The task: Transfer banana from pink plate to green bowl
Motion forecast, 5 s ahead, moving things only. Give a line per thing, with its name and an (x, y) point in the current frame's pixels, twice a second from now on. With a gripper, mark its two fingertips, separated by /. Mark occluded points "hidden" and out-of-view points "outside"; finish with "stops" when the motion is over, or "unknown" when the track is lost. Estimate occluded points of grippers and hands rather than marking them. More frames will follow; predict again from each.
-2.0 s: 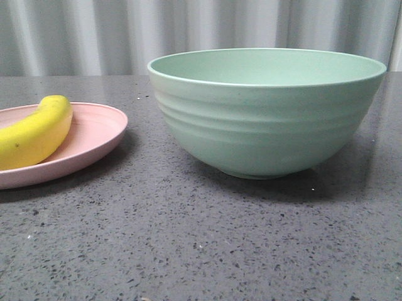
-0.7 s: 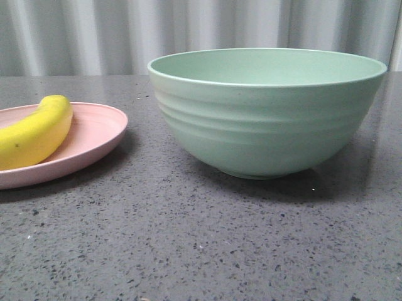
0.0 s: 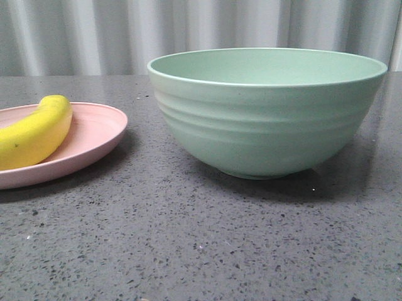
yellow banana: (23, 139) (23, 139) (23, 139) (23, 139) (23, 139) (23, 139) (23, 139) (23, 139) (25, 130) (40, 85) (71, 35)
black gripper: outside outside outside outside outside outside outside (51, 136)/(10, 127) (51, 127)/(14, 119) (70, 77)/(28, 71) (94, 23)/(45, 20)

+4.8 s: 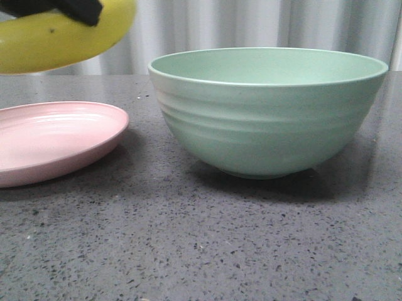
yellow banana: (58, 38) (91, 30) (124, 23) (129, 23) (226, 32) (281, 50) (264, 76) (259, 82) stops

